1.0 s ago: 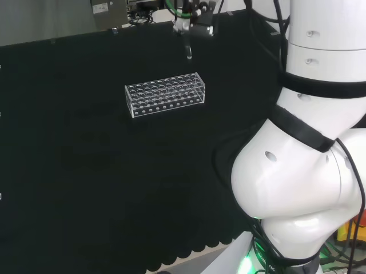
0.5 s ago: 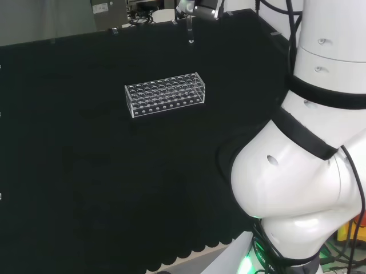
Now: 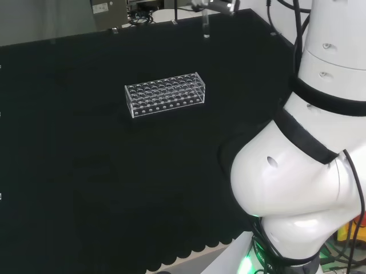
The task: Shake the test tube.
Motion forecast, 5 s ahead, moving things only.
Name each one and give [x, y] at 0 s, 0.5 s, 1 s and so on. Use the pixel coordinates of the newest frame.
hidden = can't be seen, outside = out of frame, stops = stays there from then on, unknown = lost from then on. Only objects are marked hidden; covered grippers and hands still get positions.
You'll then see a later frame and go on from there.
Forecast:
clear glass test tube: [205, 21] [252, 18] [303, 16] hidden [231, 20] [224, 18] [216, 16] [187, 22] [227, 25] [248, 28] [259, 31]
robot's hand: [200, 5] [248, 1] [307, 11] [284, 10] [214, 5] [210, 0] outside [175, 6] [217, 8] [286, 13] [266, 15]

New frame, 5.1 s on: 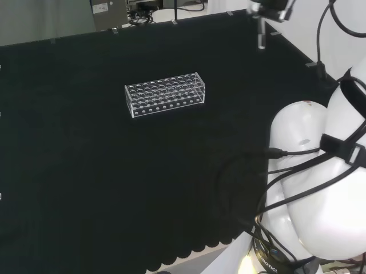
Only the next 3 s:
clear glass test tube: [261, 31] [210, 33] [174, 34] [205, 33] [217, 33] [230, 34] [242, 35]
robot's hand: [257, 15] [205, 16] [170, 17] [201, 16] [247, 15] [259, 11] [238, 19]

